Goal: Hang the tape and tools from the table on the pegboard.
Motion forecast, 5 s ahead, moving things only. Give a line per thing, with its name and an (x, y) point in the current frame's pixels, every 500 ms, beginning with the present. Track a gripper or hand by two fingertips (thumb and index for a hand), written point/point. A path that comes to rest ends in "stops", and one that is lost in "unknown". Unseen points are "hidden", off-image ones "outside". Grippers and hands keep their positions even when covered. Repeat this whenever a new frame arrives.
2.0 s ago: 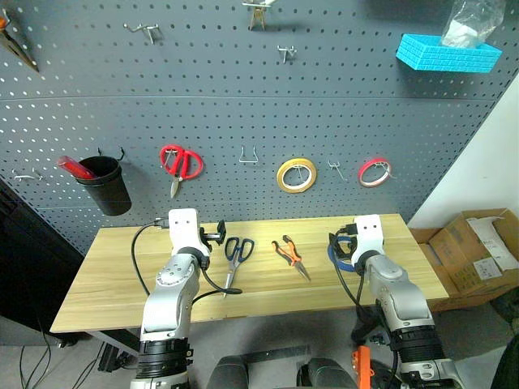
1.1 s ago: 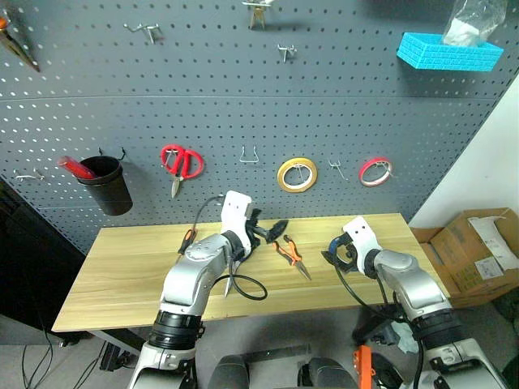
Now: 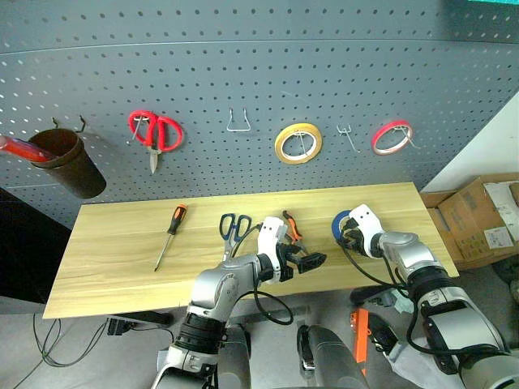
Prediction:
blue tape roll: (353, 229) (358, 228) (348, 171) (337, 169) (333, 171) (326, 172) (336, 166) (338, 155) (342, 152) (343, 152) (349, 151)
orange and black pliers: (294, 233) (292, 235) (288, 246) (287, 250) (288, 250) (286, 252) (293, 246) (291, 238) (291, 236) (293, 233) (289, 201)
blue-handled scissors: (232, 237) (230, 238) (231, 252) (230, 256) (232, 257) (231, 259) (236, 251) (233, 243) stops
orange and black screwdriver: (171, 235) (169, 237) hidden hidden hidden (175, 256) (180, 249) (175, 240) (174, 237) stops
left gripper: (299, 244)/(327, 257) (301, 235)/(328, 246) (280, 192)/(292, 195) (281, 178)/(290, 180) (286, 178)/(294, 179) (253, 216)/(278, 217) (234, 236)/(262, 242) (230, 247)/(261, 246) (229, 248)/(259, 246) (231, 240)/(257, 238) (227, 205)/(236, 205)
right gripper: (338, 240)/(357, 229) (345, 244)/(354, 238) (329, 191)/(336, 184) (320, 188)/(328, 181) (310, 199)/(341, 190) (301, 240)/(332, 227) (281, 246)/(305, 232) (285, 250)/(305, 234) (284, 248)/(300, 236) (291, 243)/(299, 238) (286, 217)/(295, 212)

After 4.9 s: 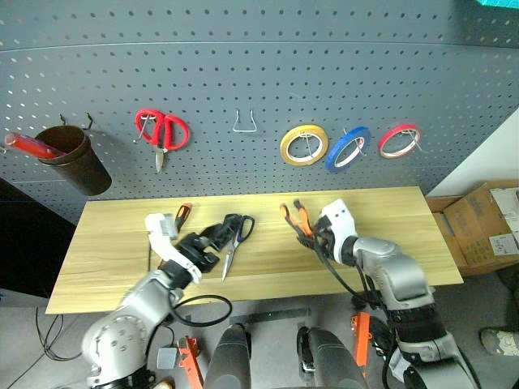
blue tape roll: (348, 149) (352, 160) (354, 161) (356, 165) (357, 165) (344, 161) (339, 154) (340, 149) (341, 147) (343, 156) (348, 168)
orange and black pliers: (300, 224) (242, 109) (253, 77) (267, 113) (264, 131) (248, 132) (240, 128) (236, 123) (234, 121) (243, 128) (255, 139)
blue-handled scissors: (234, 241) (240, 243) (241, 244) (244, 244) (246, 244) (239, 245) (236, 242) (234, 240) (229, 238) (199, 217) (167, 178)
orange and black screwdriver: (174, 235) hidden (183, 238) (187, 237) (187, 237) (181, 239) (177, 237) (175, 235) (172, 235) (178, 238) (187, 242)
left gripper: (232, 216)/(242, 216) (208, 160)/(215, 160) (212, 156)/(219, 156) (208, 164)/(214, 163) (189, 193)/(215, 187) (212, 234)/(241, 235) (217, 253)/(248, 257) (221, 251)/(240, 254) (221, 248)/(230, 251) (191, 234)/(199, 236) (160, 203)/(169, 204)
right gripper: (298, 237)/(307, 233) (238, 135)/(247, 129) (245, 99)/(255, 96) (258, 132)/(267, 128) (266, 162)/(295, 151) (273, 240)/(291, 210) (273, 258)/(283, 222) (274, 265)/(282, 229) (274, 262)/(281, 225) (269, 241)/(284, 206) (260, 217)/(281, 184)

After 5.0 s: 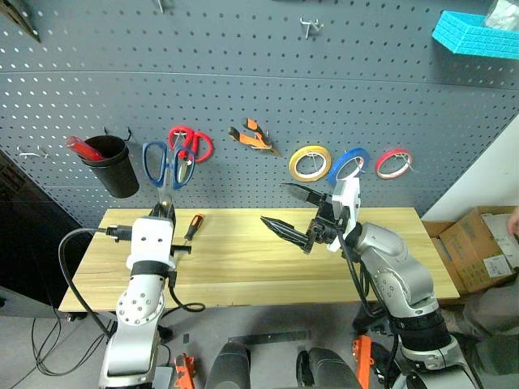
blue tape roll: (348, 168) (346, 172) (344, 172) (340, 171) (346, 156) (342, 136) (340, 127) (342, 133) (345, 145) (349, 157) (353, 167)
orange and black pliers: (255, 139) (255, 143) (253, 144) (249, 144) (245, 128) (224, 108) (216, 100) (222, 105) (234, 115) (247, 125) (259, 134)
blue-handled scissors: (167, 178) (179, 166) (189, 172) (189, 167) (178, 151) (146, 134) (137, 129) (143, 132) (160, 137) (177, 143) (192, 151)
orange and black screwdriver: (187, 242) (187, 246) (187, 246) (183, 247) (180, 237) (169, 228) (165, 226) (151, 216) (129, 199) (107, 183) (96, 108)
left gripper: (160, 203)/(169, 204) (172, 193)/(180, 194) (169, 187)/(192, 188) (152, 210)/(191, 211) (135, 217)/(177, 217) (151, 213)/(190, 214) (158, 214)/(183, 215) (148, 205)/(162, 207) (126, 192)/(137, 193) (103, 179)/(113, 179) (91, 104)/(101, 104)
right gripper: (260, 217)/(281, 184) (263, 216)/(283, 184) (265, 214)/(286, 183) (261, 217)/(282, 185) (214, 215)/(240, 184) (235, 218)/(260, 191) (246, 218)/(271, 193) (241, 210)/(267, 185) (233, 199)/(259, 172) (224, 187)/(250, 159) (214, 168)/(241, 139)
human hand: (513, 227)/(509, 234) (495, 217)/(490, 224) (499, 220)/(494, 226) (509, 218)/(506, 224) outside outside outside outside outside outside outside

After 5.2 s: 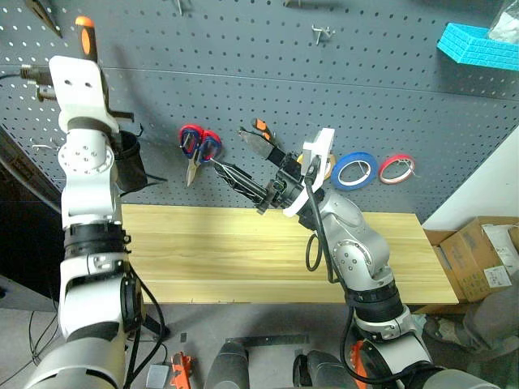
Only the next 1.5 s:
orange and black screwdriver: (92, 71) (100, 75) (102, 109) (116, 143)
left gripper: (88, 67)/(98, 67) (95, 69)/(105, 69) (97, 102)/(109, 102) (84, 104)/(121, 101)
right gripper: (210, 160)/(238, 130) (216, 159)/(243, 132) (221, 159)/(248, 134) (221, 160)/(249, 135)

